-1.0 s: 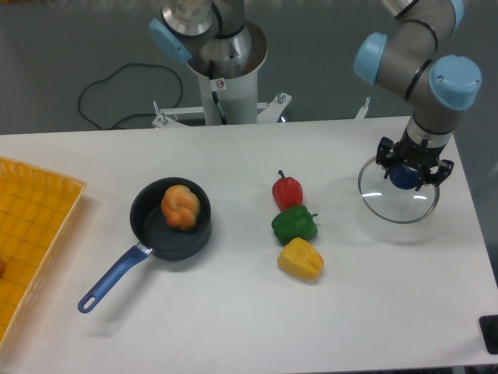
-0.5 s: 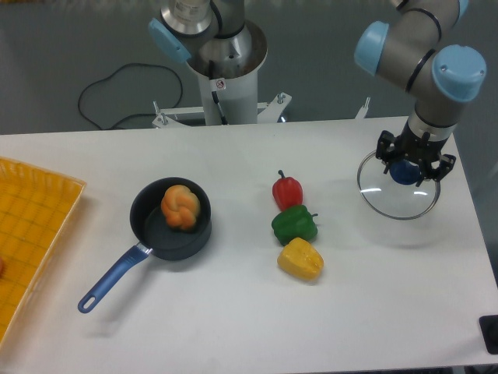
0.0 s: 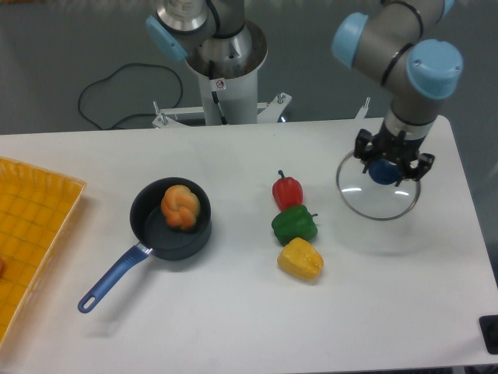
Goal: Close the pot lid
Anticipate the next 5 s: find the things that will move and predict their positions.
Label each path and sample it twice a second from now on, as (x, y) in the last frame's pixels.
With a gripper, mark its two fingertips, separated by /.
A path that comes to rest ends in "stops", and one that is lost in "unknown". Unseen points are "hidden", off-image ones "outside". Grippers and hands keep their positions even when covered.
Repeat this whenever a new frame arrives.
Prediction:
glass pot lid with blue knob: (378, 185) (330, 195) (282, 206) (235, 202) (203, 199) (189, 201) (183, 204) (176, 207) (172, 211) stops
gripper: (394, 181)/(373, 172) (343, 193)/(322, 184) (294, 206)/(273, 198) (243, 199)/(223, 190) (208, 197)/(189, 188) (194, 200)/(176, 191) (186, 203)/(168, 194) (184, 206)/(166, 198) (178, 211)/(160, 202) stops

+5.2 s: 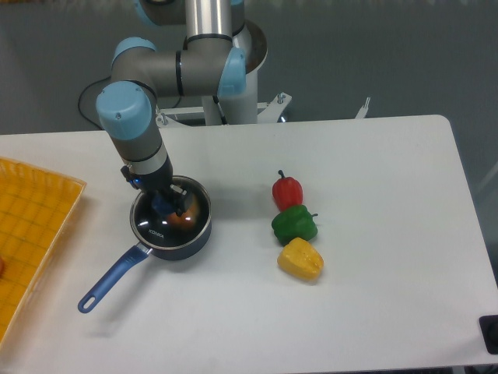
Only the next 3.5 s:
gripper: (178, 212)/(159, 203) (179, 213)/(156, 202) (180, 214)/(155, 202) (183, 214)/(150, 198) (183, 215)/(149, 198) (183, 208)/(147, 192) (272, 207)/(232, 193) (370, 182)/(329, 166)

